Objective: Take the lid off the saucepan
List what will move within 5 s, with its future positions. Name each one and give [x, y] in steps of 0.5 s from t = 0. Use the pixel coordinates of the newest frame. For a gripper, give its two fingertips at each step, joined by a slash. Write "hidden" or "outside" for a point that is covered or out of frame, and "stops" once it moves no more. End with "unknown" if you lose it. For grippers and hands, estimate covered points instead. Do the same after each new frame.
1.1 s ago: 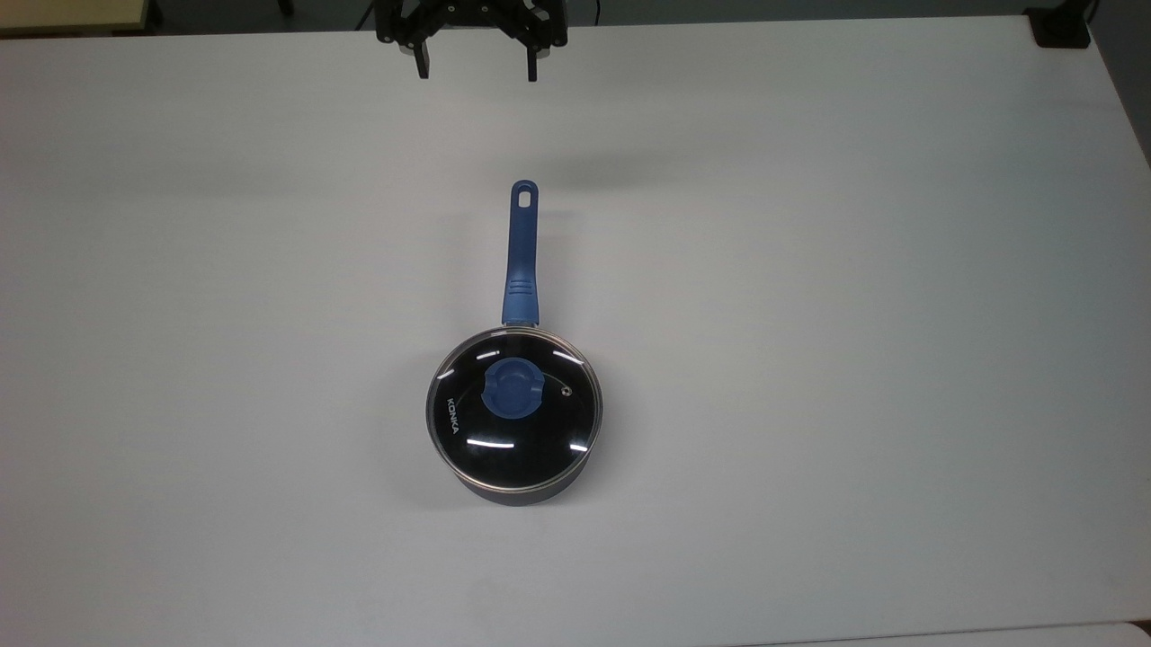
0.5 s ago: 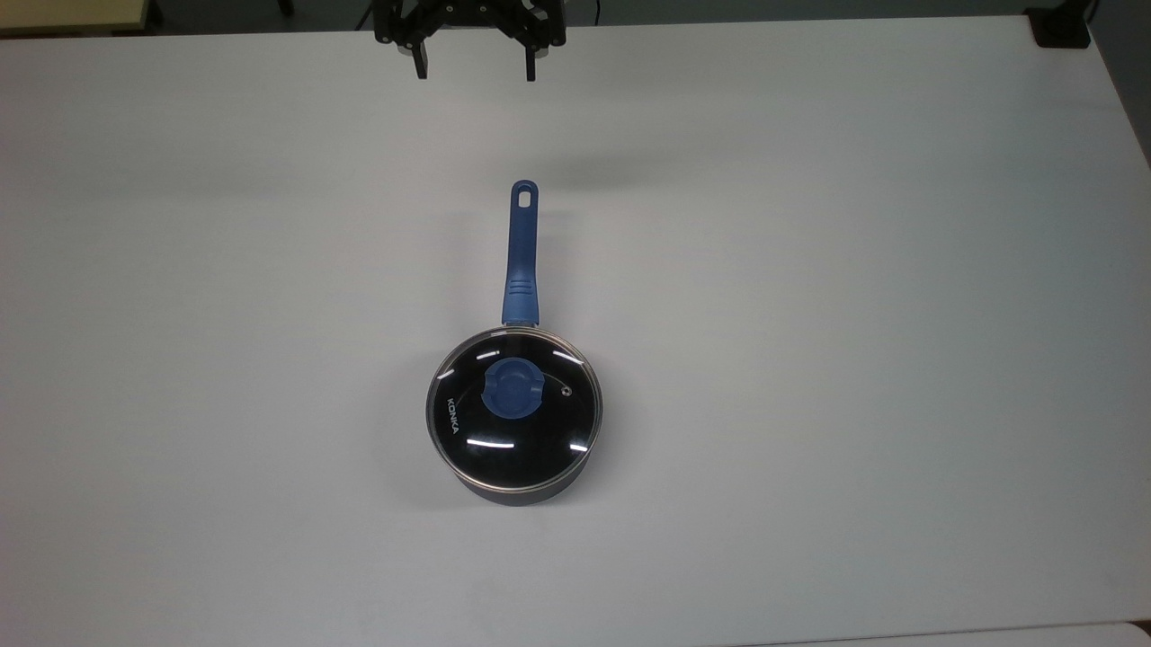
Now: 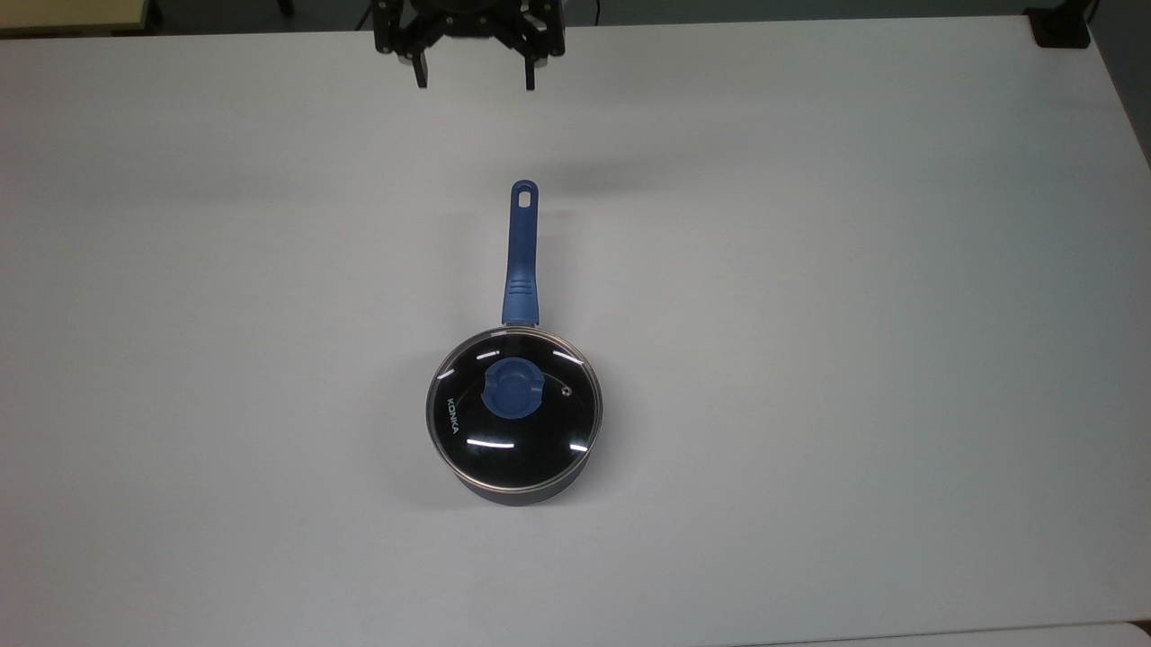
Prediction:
glass lid with blue knob: [514, 406] [514, 406] [514, 406] [514, 406] [514, 406] [514, 406] [503, 406] [454, 344] [401, 281] [401, 260] [426, 263]
gripper: [427, 82]/[524, 84] [443, 174]/[537, 183] [460, 315]/[546, 340] [468, 357]/[556, 377] [474, 382]/[563, 395] [482, 389]/[550, 398] [479, 392]/[538, 399] [436, 333]/[495, 343] [333, 234]/[387, 246] [370, 244]/[419, 252] [387, 236]/[461, 248]

